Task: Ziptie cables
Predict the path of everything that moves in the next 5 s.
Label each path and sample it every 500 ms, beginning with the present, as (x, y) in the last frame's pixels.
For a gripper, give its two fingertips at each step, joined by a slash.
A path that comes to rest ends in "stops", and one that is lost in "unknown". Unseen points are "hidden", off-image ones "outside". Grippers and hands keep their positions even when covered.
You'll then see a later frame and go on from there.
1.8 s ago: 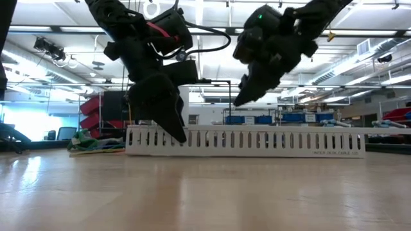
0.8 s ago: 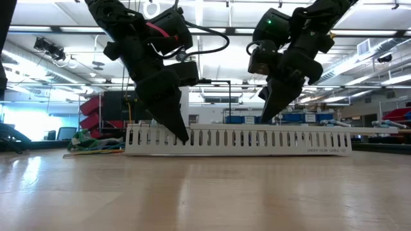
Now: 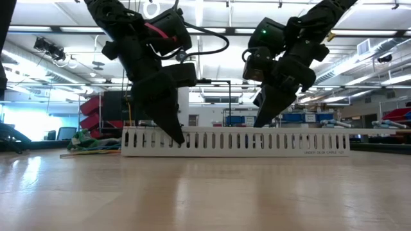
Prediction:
white duct cover strip: (289, 130) (289, 130) (289, 130) (289, 130) (289, 130) (287, 130) (286, 130) (285, 130) (285, 130) (282, 130) (279, 130)
robot's left gripper: (183, 142)/(183, 142) (182, 126)/(180, 125) (161, 131)/(157, 130) (147, 139)/(140, 138) (147, 149)/(140, 149) (151, 147)/(145, 148) (160, 151)/(155, 151) (174, 145)/(171, 144) stops
robot's right gripper: (262, 136)/(262, 136) (263, 136)/(263, 136) (264, 137)/(264, 137) (264, 137)/(264, 137) (262, 136)/(262, 136) (257, 133)/(257, 133) (253, 136)/(253, 136) (253, 137)/(253, 137) (253, 137)/(253, 137) (250, 135)/(250, 135) (242, 138)/(242, 138)

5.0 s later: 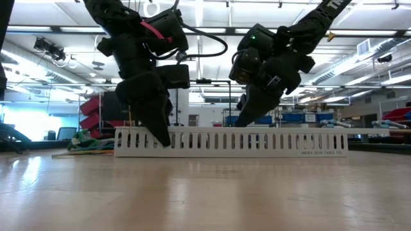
white slotted cable duct: (231, 142) (226, 142) (221, 142) stops
bundle of coloured cables: (231, 147) (226, 147) (222, 147) stops
robot's left gripper: (174, 144)/(171, 144) (168, 135)/(165, 136) (156, 141)/(151, 142) (161, 140)/(157, 140) (163, 139)/(159, 139) (164, 139)/(160, 139) (162, 138)/(155, 137) (152, 125)/(144, 123) (135, 131)/(128, 129) (130, 144)/(119, 143) (142, 147)/(132, 147)
robot's right gripper: (242, 138)/(242, 138) (241, 139)/(241, 139) (245, 141)/(245, 141) (245, 141)/(245, 141) (243, 140)/(243, 140) (235, 140)/(235, 140) (234, 143)/(234, 143) (237, 145)/(237, 145) stops

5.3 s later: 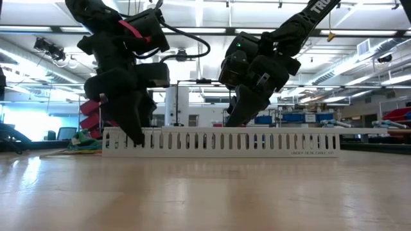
white slotted cable duct: (221, 142) (221, 142) (221, 142) (222, 142) (222, 142) (223, 142) (223, 142) (223, 142) (223, 142) (227, 143) (232, 143)
white duct cover strip: (274, 130) (274, 130) (274, 130) (272, 130) (268, 130) (266, 130) (266, 130) (266, 130) (266, 130) (269, 130) (272, 130)
bundle of coloured cables: (221, 147) (221, 147) (221, 147) (222, 147) (222, 147) (223, 147) (223, 147) (223, 147) (223, 147) (226, 147) (231, 147)
robot's left gripper: (150, 144)/(141, 143) (153, 142)/(147, 141) (155, 144)/(149, 143) (158, 143)/(153, 142) (160, 142)/(155, 141) (158, 141)/(150, 139) (139, 135)/(130, 133) (136, 140)/(126, 139) (133, 142)/(125, 142) (138, 141)/(130, 141) (142, 145)/(134, 146)
robot's right gripper: (239, 144)/(239, 144) (240, 144)/(240, 144) (238, 142)/(238, 142) (233, 140)/(233, 140) (224, 144)/(224, 144) (226, 145)/(226, 145) (227, 146)/(227, 146) (228, 146)/(228, 146) (226, 145)/(226, 145) stops

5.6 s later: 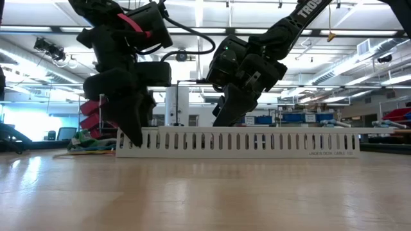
white slotted cable duct: (238, 143) (244, 143) (249, 143) (247, 143) stops
white duct cover strip: (276, 130) (283, 130) (288, 130) (287, 130) (284, 130) (282, 130) (282, 130) (282, 130) (282, 130) (279, 130) (273, 130)
bundle of coloured cables: (236, 148) (241, 148) (246, 148) (244, 148) stops
robot's left gripper: (150, 143)/(144, 144) (157, 142)/(151, 143) (165, 139)/(161, 140) (175, 136)/(171, 137) (169, 137)/(164, 137) (160, 138)/(151, 137) (162, 138)/(155, 136) (162, 145)/(156, 146) (164, 145)/(158, 145) stops
robot's right gripper: (222, 142)/(222, 142) (221, 142)/(221, 142) (221, 143)/(221, 143) (222, 143)/(222, 143) (222, 144)/(222, 144) (225, 145)/(225, 145) (225, 144)/(225, 144) (224, 144)/(224, 144) (221, 142)/(221, 142) (217, 141)/(217, 141) (210, 145)/(210, 145)

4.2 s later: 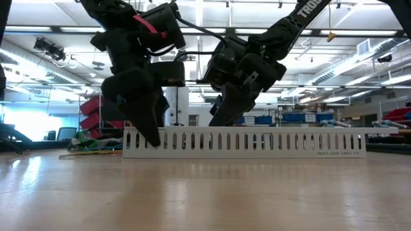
white duct cover strip: (282, 130) (277, 130) (273, 130) (268, 130) (270, 130) stops
robot's left gripper: (165, 145)/(159, 145) (167, 144)/(161, 144) (170, 142)/(164, 142) (173, 140)/(168, 140) (155, 127)/(147, 126) (151, 129)/(143, 127) (148, 137)/(140, 135) (146, 149)/(137, 149) (150, 149)/(143, 149) (152, 148)/(146, 148) (155, 148)/(149, 148)
robot's right gripper: (220, 142)/(220, 142) (214, 143)/(214, 143) (209, 143)/(209, 143) (207, 144)/(207, 144) (211, 146)/(211, 146) (212, 146)/(212, 146) (212, 145)/(212, 145) (213, 145)/(213, 145) (213, 145)/(213, 145) (215, 146)/(215, 146) (210, 142)/(210, 142)

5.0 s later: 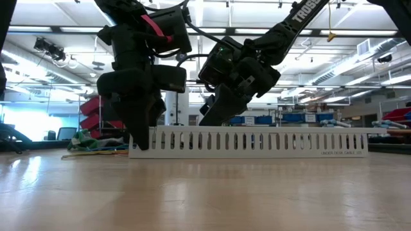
white slotted cable duct: (249, 142) (252, 142) (253, 142) (252, 142) (252, 142) (252, 143) (254, 143) (264, 143) (277, 142) stops
white duct cover strip: (272, 130) (266, 130) (264, 130) (263, 130) (262, 129) (262, 130) (263, 130) (273, 130) (286, 130) stops
bundle of coloured cables: (245, 148) (248, 148) (250, 148) (249, 148) (249, 147) (249, 148) (251, 148) (262, 147) (275, 147) stops
robot's left gripper: (155, 148)/(149, 148) (158, 147)/(152, 147) (161, 147)/(155, 146) (160, 146)/(154, 146) (149, 130)/(143, 126) (139, 132)/(130, 128) (136, 127)/(128, 127) (140, 105)/(136, 101) (145, 119)/(140, 115) (152, 127)/(148, 128) (157, 143)/(152, 148)
robot's right gripper: (210, 142)/(210, 142) (205, 139)/(205, 139) (197, 146)/(197, 146) (197, 147)/(197, 147) (198, 147)/(198, 147) (199, 147)/(199, 147) (199, 147)/(199, 147) (208, 134)/(208, 134) (211, 113)/(206, 121) (238, 113)/(236, 114) (239, 119)/(239, 119)

